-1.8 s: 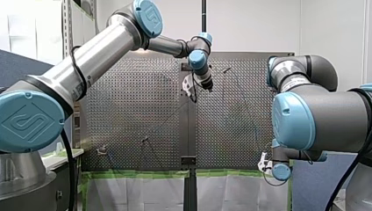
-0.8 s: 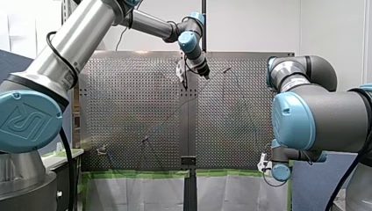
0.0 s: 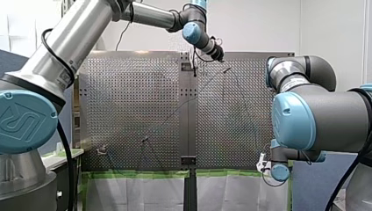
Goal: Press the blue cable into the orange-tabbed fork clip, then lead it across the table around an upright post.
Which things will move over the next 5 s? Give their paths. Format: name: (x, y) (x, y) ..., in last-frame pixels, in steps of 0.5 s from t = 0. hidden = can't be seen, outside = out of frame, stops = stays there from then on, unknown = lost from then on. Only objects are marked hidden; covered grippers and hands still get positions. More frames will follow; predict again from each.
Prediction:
robot's left gripper: (222, 57) (220, 63) (217, 62) (218, 62) (216, 62) (213, 62) (213, 62) (213, 62) (207, 59) (192, 49) (189, 36)

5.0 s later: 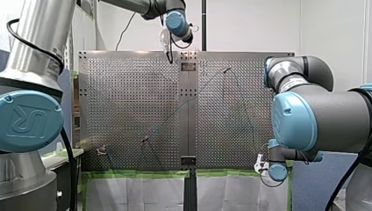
robot's left gripper: (189, 36) (182, 25) (182, 34) (182, 45) (181, 57) (179, 66) (172, 86) (165, 103) (159, 118) (158, 120) (158, 121)

